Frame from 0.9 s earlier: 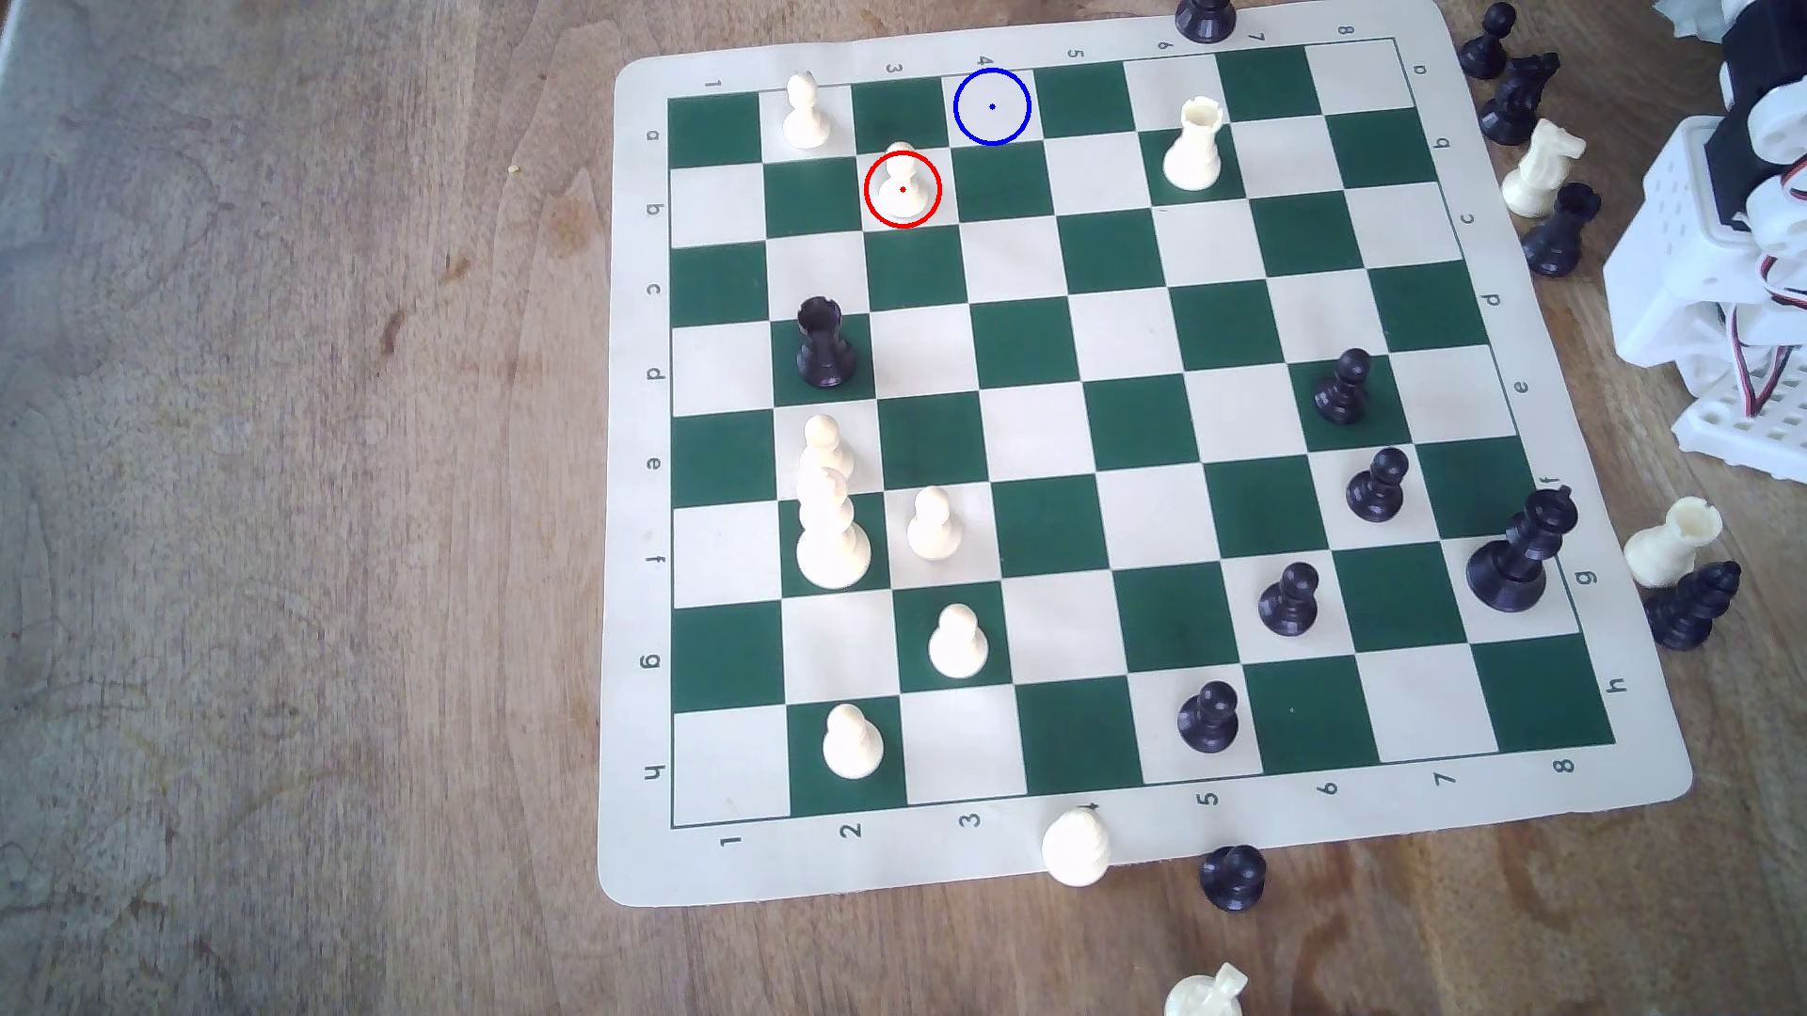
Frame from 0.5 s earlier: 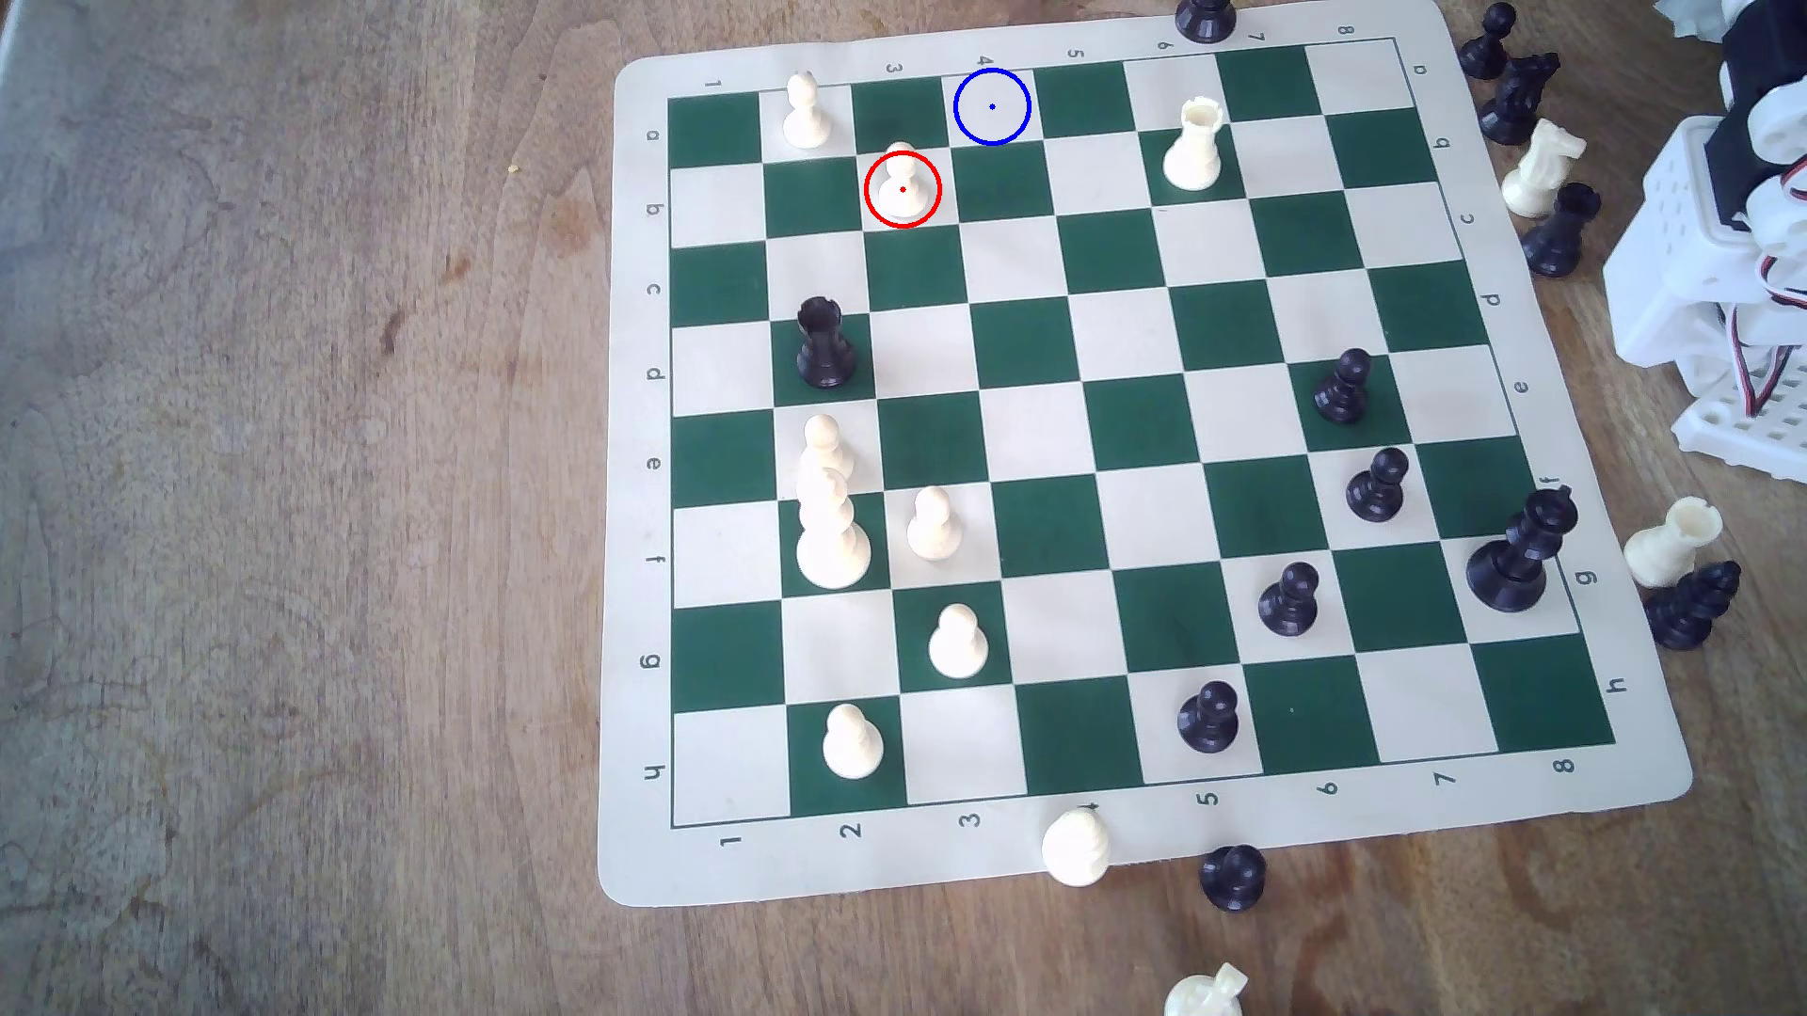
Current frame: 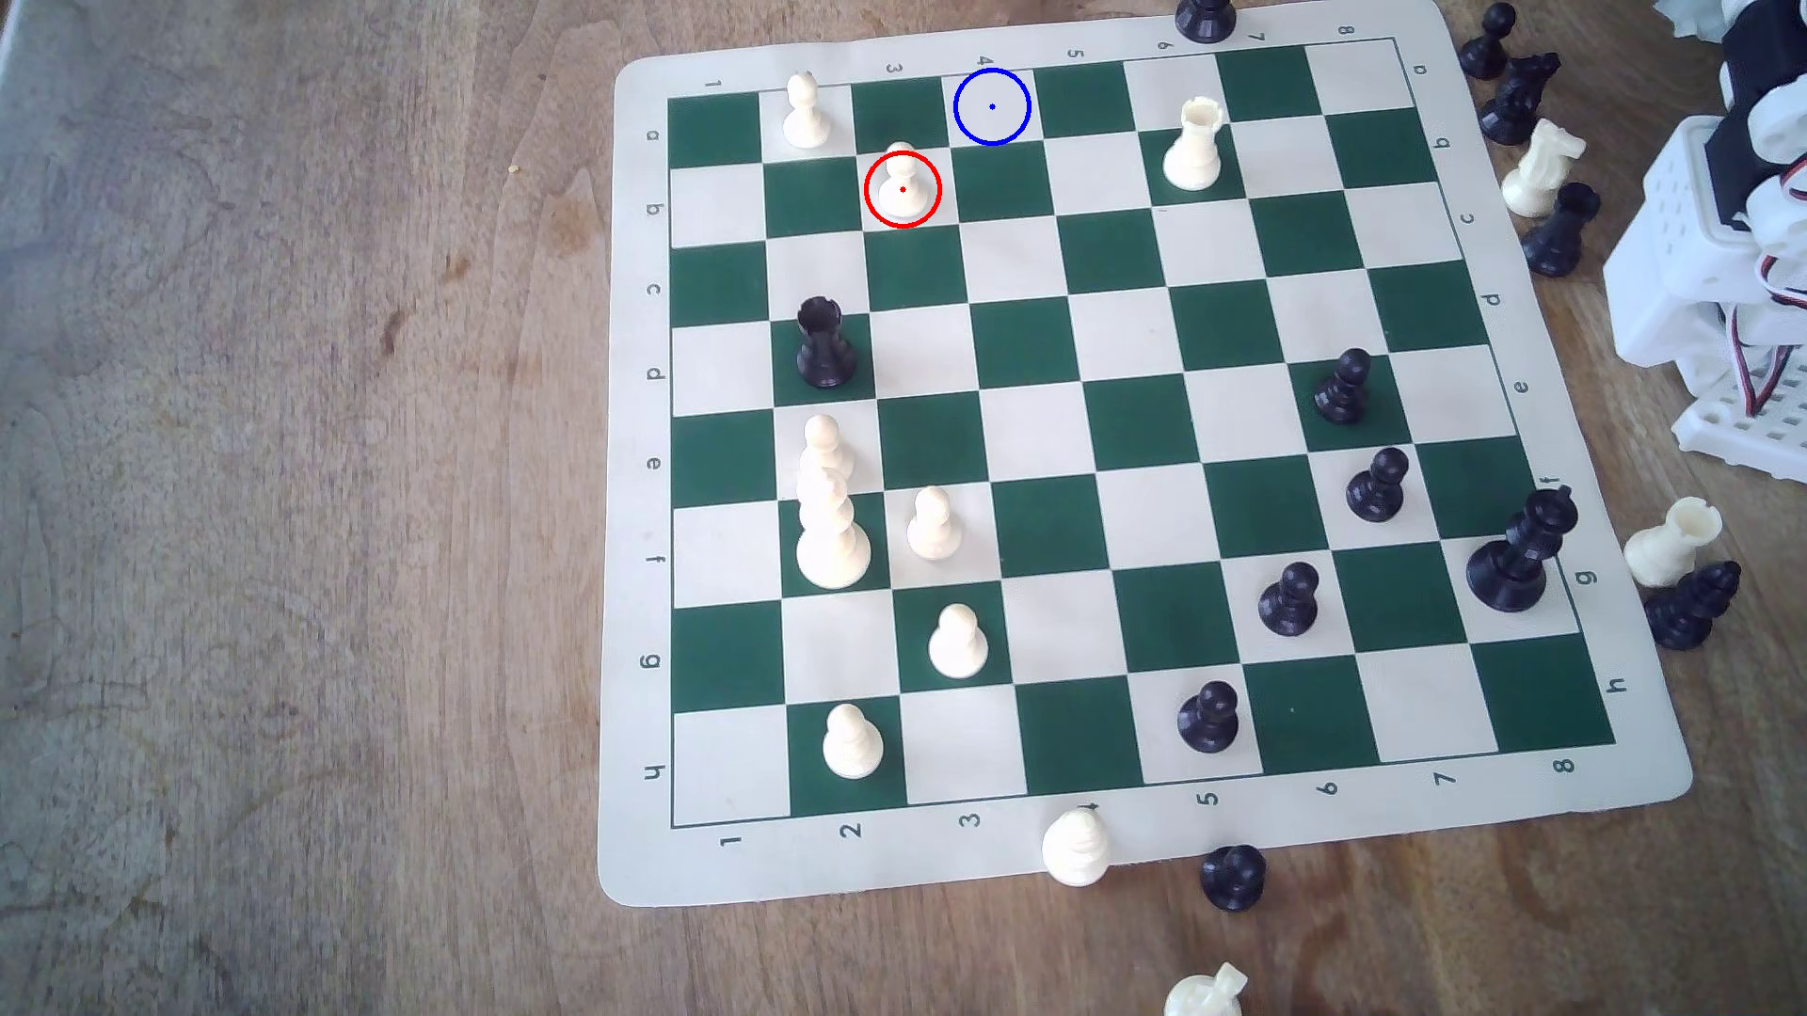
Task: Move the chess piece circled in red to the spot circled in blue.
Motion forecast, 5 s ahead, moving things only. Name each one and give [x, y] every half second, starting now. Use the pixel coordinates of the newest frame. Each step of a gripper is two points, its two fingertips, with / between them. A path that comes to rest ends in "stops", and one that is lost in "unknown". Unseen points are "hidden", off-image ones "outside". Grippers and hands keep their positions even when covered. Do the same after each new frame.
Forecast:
white gripper with red fingertips: outside outside outside [1083, 142]/[1093, 87] [1002, 164]/[1022, 99] [922, 186]/[951, 111] [881, 202]/[913, 122] [867, 208]/[901, 134] [865, 209]/[896, 147] [874, 209]/[895, 156] [881, 199]/[896, 161]

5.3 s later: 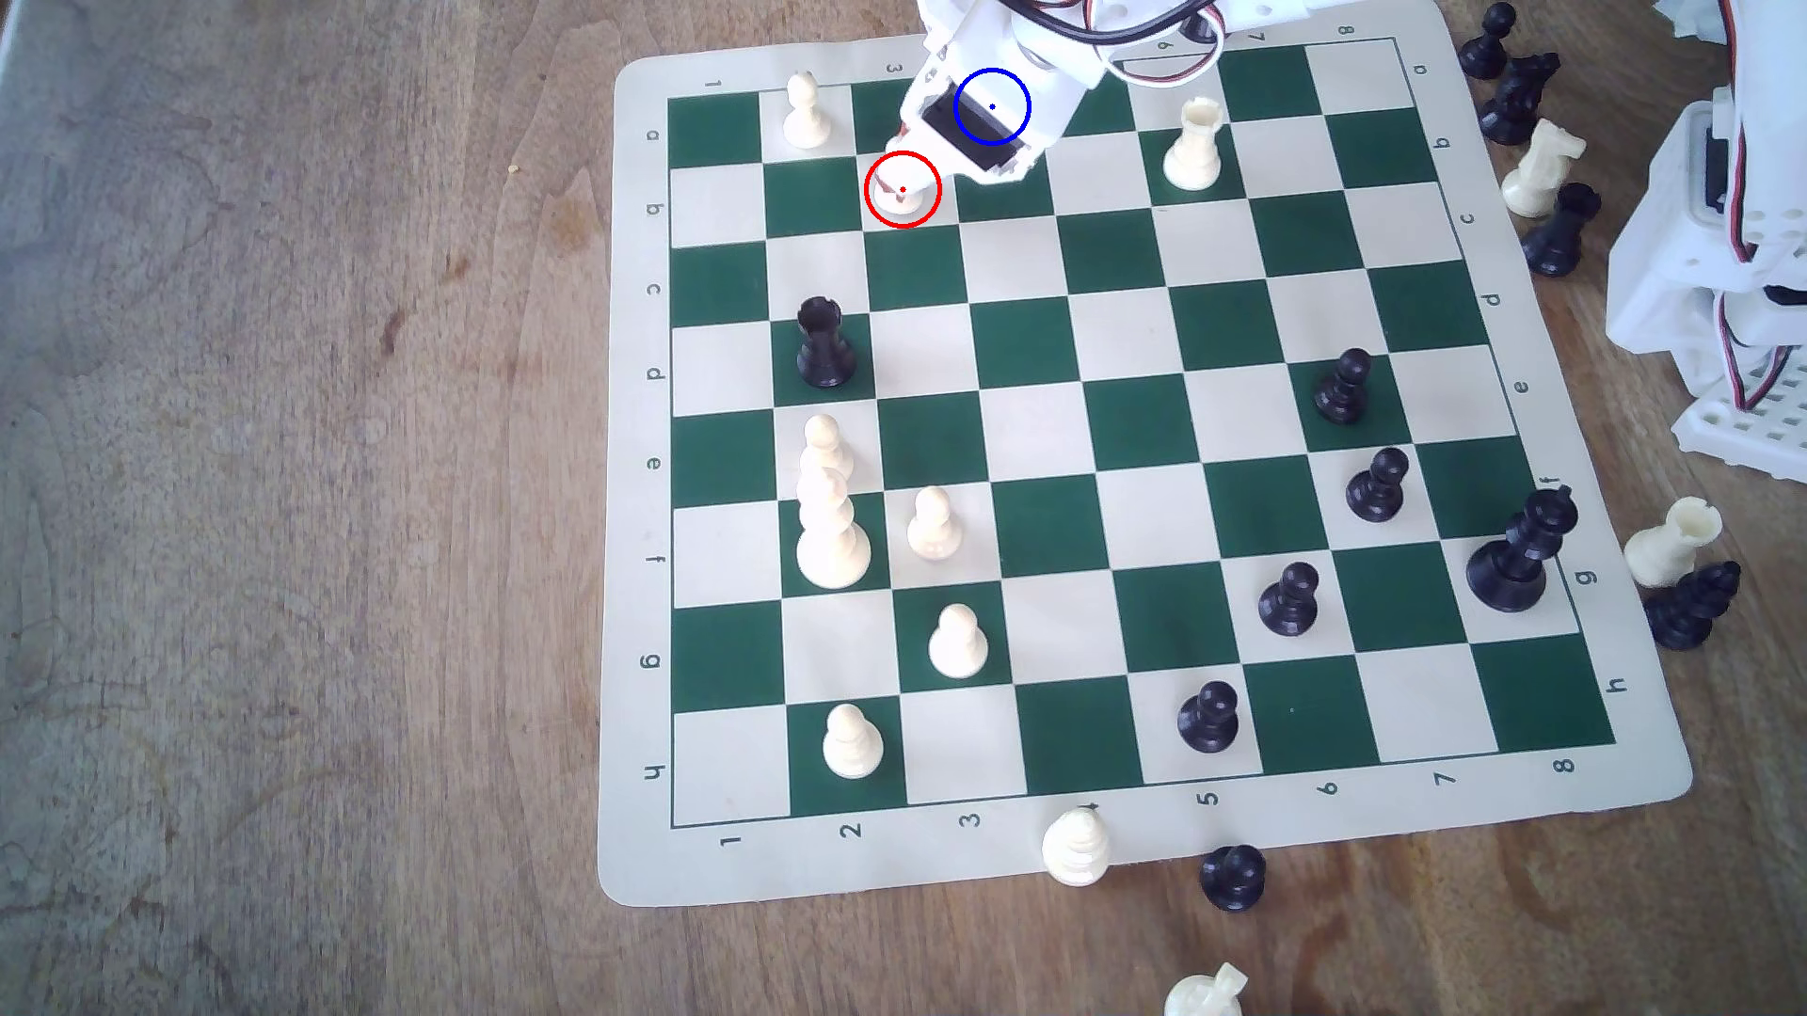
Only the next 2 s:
white pawn: [901, 183] [926, 68] [957, 36] [986, 93] [988, 99]
white gripper with red fingertips: [884, 189]/[898, 164] [903, 119]/[915, 93] outside [960, 109]/[982, 76] [940, 135]/[980, 82]

